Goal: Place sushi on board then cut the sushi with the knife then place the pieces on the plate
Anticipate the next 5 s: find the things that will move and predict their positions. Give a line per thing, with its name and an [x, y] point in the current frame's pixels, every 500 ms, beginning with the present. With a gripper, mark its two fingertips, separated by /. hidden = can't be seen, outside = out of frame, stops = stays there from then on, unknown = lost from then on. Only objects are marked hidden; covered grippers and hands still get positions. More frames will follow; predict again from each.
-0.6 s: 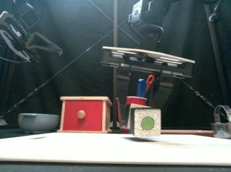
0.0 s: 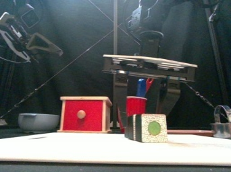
robot's left gripper: [55, 55]/[55, 55] [54, 58]/[54, 58] [54, 58]/[54, 58] [55, 58]/[55, 58] [57, 55]/[57, 55] [59, 55]/[59, 55] [61, 56]/[61, 56] [61, 57]/[61, 56] [61, 57]/[61, 57] [61, 57]/[61, 57] [59, 61]/[59, 61]
robot's right gripper: [119, 113]/[151, 119] [113, 98]/[143, 103] [110, 66]/[134, 73] [105, 36]/[120, 46] [119, 38]/[128, 47] [137, 31]/[142, 42] [147, 39]/[151, 48] [149, 41]/[148, 51] [150, 53]/[145, 60] [148, 71]/[142, 74] [144, 84]/[137, 82]

